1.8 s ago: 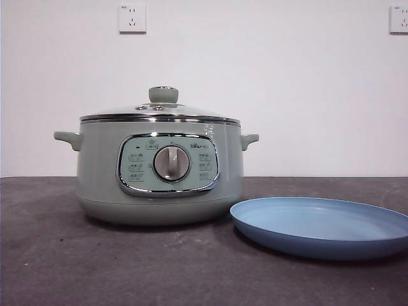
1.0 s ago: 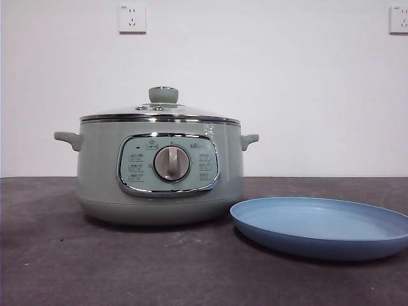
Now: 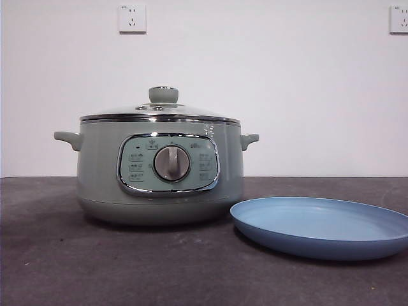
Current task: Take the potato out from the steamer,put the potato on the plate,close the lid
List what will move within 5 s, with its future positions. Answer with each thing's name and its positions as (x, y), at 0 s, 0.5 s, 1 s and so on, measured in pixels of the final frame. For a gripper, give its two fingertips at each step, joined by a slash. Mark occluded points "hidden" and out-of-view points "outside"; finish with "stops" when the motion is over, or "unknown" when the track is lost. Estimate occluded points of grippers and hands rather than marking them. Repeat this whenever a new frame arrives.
glass steamer lid with green knob: (161, 109) (161, 109) (161, 109) (161, 109) (161, 109) (161, 109) (161, 109) (161, 109) (156, 103) (104, 31) hidden
left gripper: outside outside outside (94, 21)/(125, 10) (139, 69)/(174, 51) (149, 100)/(185, 88) (152, 101)/(185, 92) (153, 101)/(176, 96) (155, 101)/(176, 97) outside outside
right gripper: outside outside outside outside outside outside outside outside outside (300, 0)/(334, 28) (213, 6)/(258, 52)

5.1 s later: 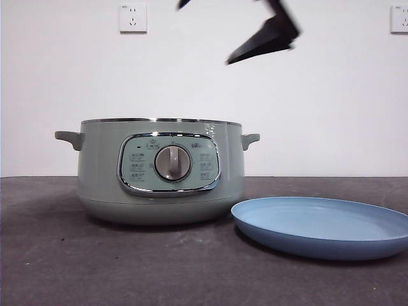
orange-brown potato: hidden hidden hidden hidden hidden (215, 27) (270, 18) (321, 118) (321, 194) (326, 211) (326, 211)
right gripper: (178, 8)/(227, 62) (131, 97)/(187, 116) (137, 151)/(197, 160) (136, 164)/(195, 171) (152, 165)/(188, 169) (184, 48)/(226, 58) (243, 13)/(293, 13) (290, 119)/(345, 110) (291, 194)/(344, 189) (297, 212)/(349, 207) (291, 211)/(357, 210)

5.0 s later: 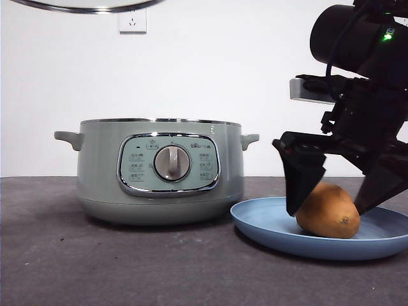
glass steamer lid with green knob: (87, 0) (127, 44) (155, 82) (160, 103) (161, 108) stops
left gripper: outside outside (147, 66)/(169, 61) (153, 92)/(175, 87) (155, 100)/(176, 95) (150, 93)/(181, 85) (95, 16)/(126, 11) outside outside outside outside
right gripper: (291, 215)/(357, 214) (297, 111)/(361, 123) (302, 46)/(364, 65) outside outside outside (357, 0)/(381, 10) outside outside outside outside

